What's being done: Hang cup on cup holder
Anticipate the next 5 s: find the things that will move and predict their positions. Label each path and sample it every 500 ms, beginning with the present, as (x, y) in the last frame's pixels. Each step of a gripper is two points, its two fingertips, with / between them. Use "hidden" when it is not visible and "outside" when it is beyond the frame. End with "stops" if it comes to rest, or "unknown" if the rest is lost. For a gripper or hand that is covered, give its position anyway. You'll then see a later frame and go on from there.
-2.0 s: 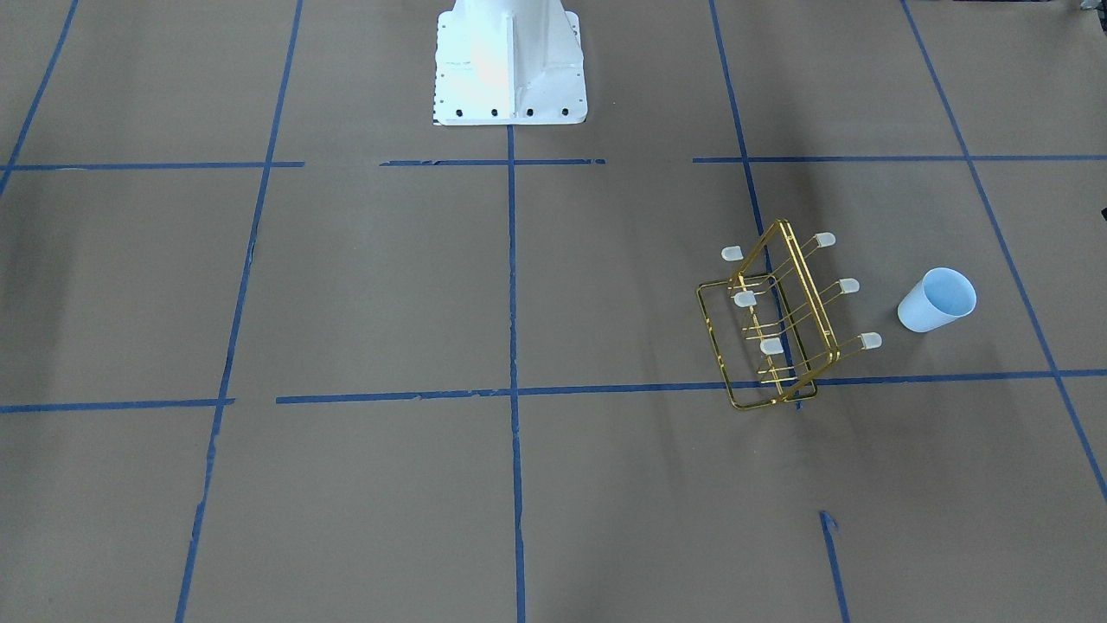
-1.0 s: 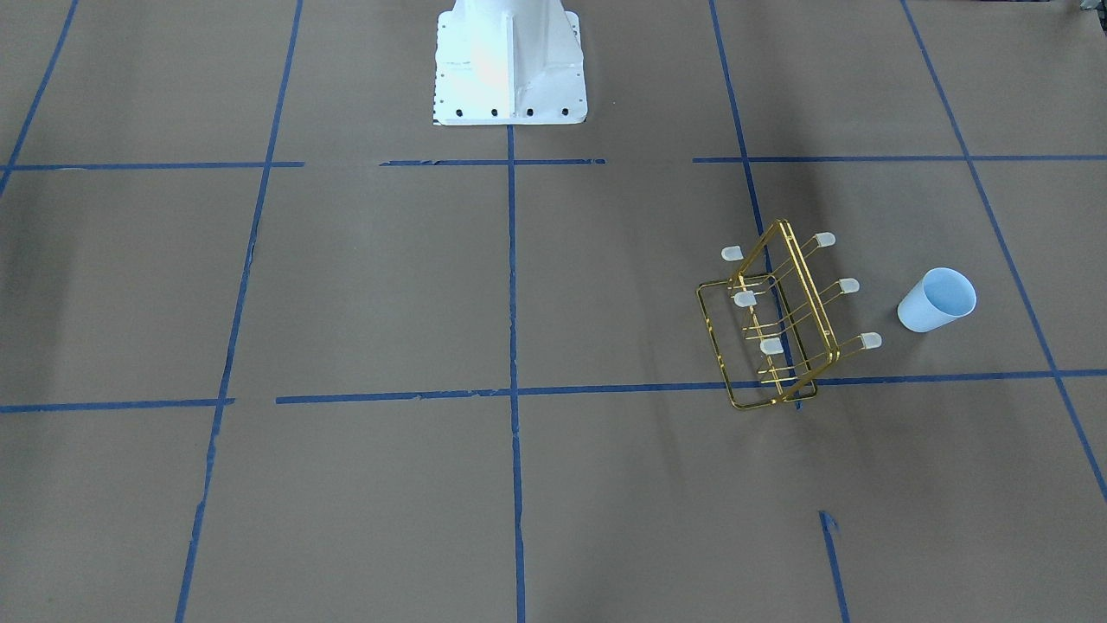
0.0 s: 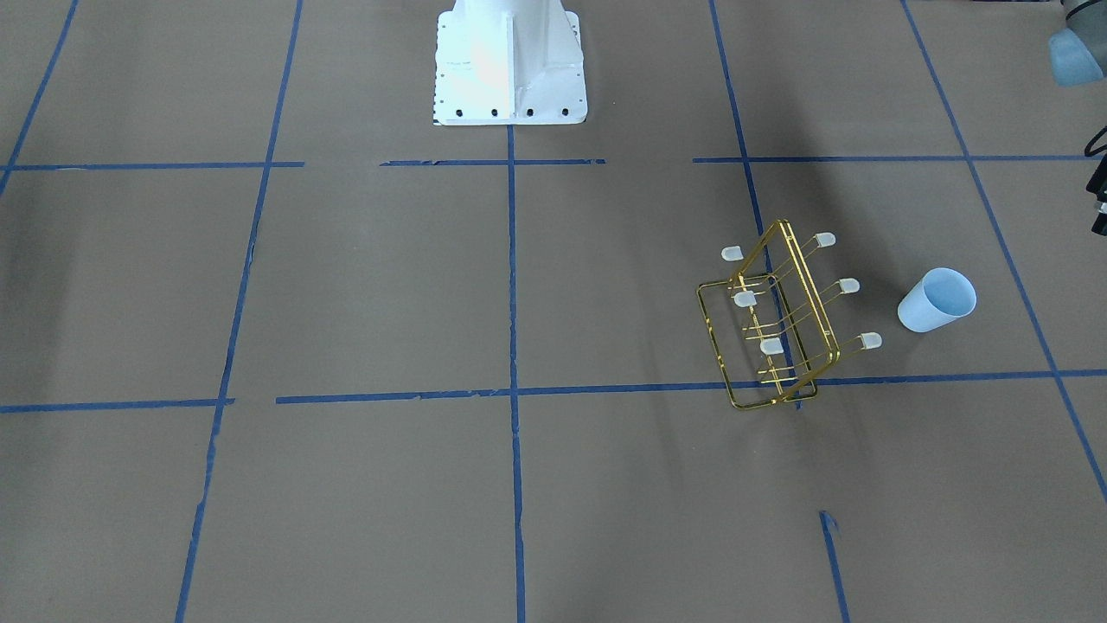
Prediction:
robot's left gripper: outside (1068, 239)/(1007, 225) (1051, 243)/(991, 234) (1023, 254)/(968, 248) (1003, 262)/(947, 257) (995, 278)/(938, 275) (982, 284)/(927, 278) (1000, 278)/(944, 274) (1000, 280)/(943, 277) (984, 281)/(928, 277) (971, 284)/(916, 281)

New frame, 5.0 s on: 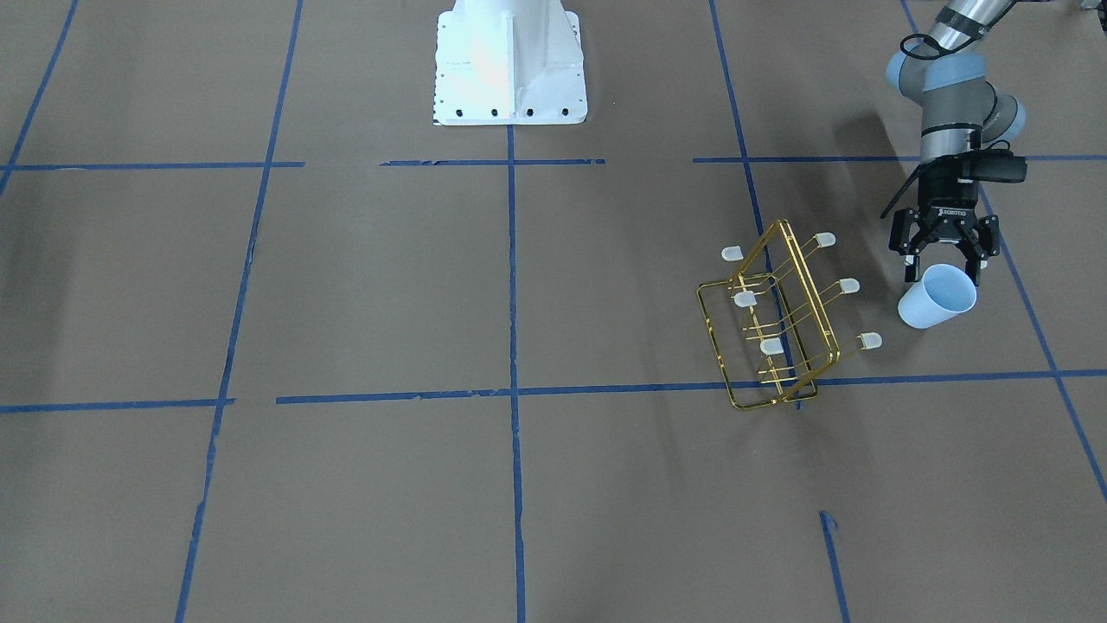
light blue cup: (936, 301) (936, 301) (936, 301) (937, 301) (940, 300) (945, 288) (952, 269) (953, 250) (922, 227) (892, 204) (879, 203)
robot's left gripper: (970, 286)/(914, 283) (958, 297)/(904, 294) (959, 301)/(906, 300) (963, 302)/(910, 302) (956, 308)/(916, 307) (962, 299)/(915, 298) (986, 279)/(930, 287) (989, 241)/(939, 264) (951, 191)/(931, 222) (894, 186)/(900, 211) (874, 202)/(892, 220)

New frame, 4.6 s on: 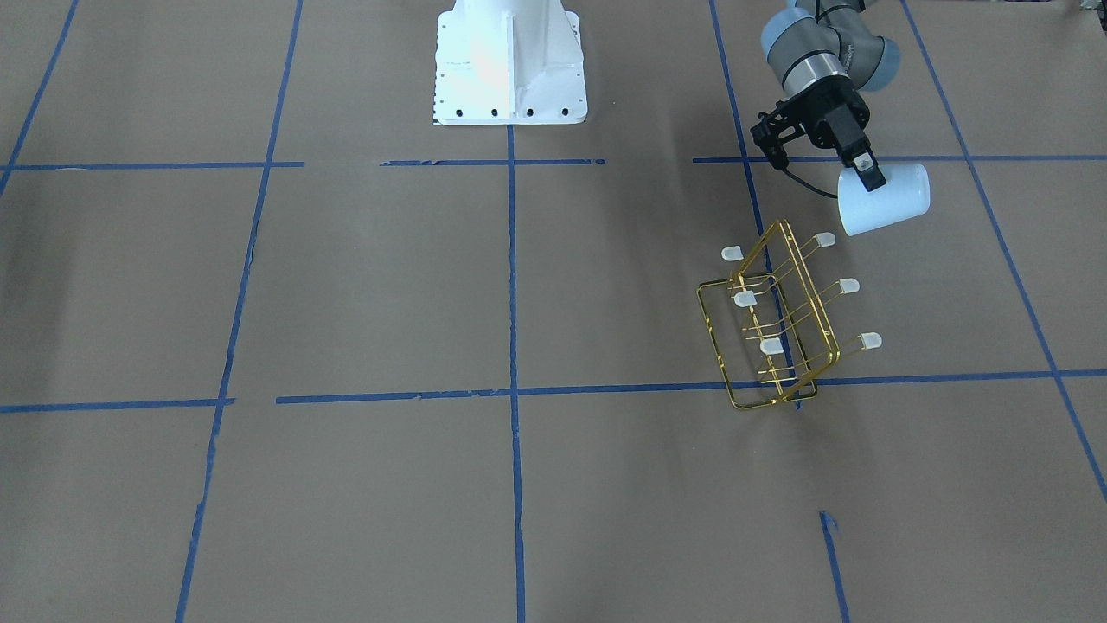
light blue cup: (884, 197) (877, 205) (871, 213) (864, 220) (856, 227) (844, 236) (831, 245) (818, 254) stops
robot's left gripper: (882, 192)/(892, 215) (873, 206)/(893, 222) (866, 214)/(891, 226) (856, 219)/(882, 230) (845, 228)/(872, 239) (837, 228)/(870, 240) (835, 225)/(872, 239) (895, 204)/(920, 223) (1040, 200)/(1002, 229) (1104, 235)/(1017, 247) (1055, 269)/(979, 259)

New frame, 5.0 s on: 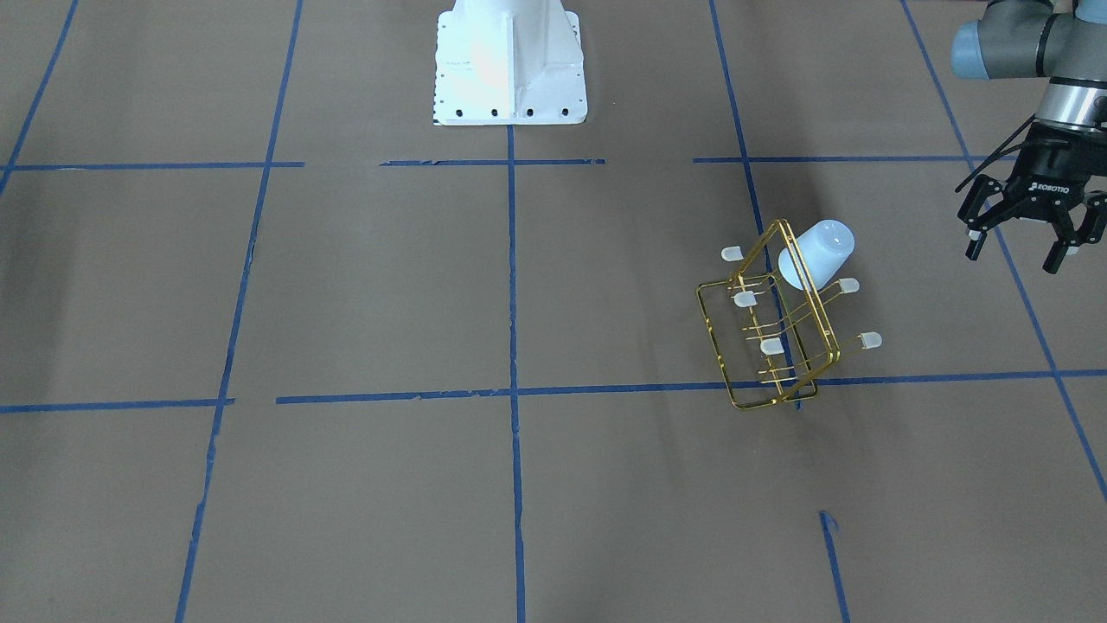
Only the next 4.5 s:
robot's left gripper: (1049, 271)/(975, 260) (1024, 264)/(967, 258) (1045, 264)/(996, 263) (1082, 260)/(1029, 255) outside/(1053, 242) outside/(1102, 224) outside stops

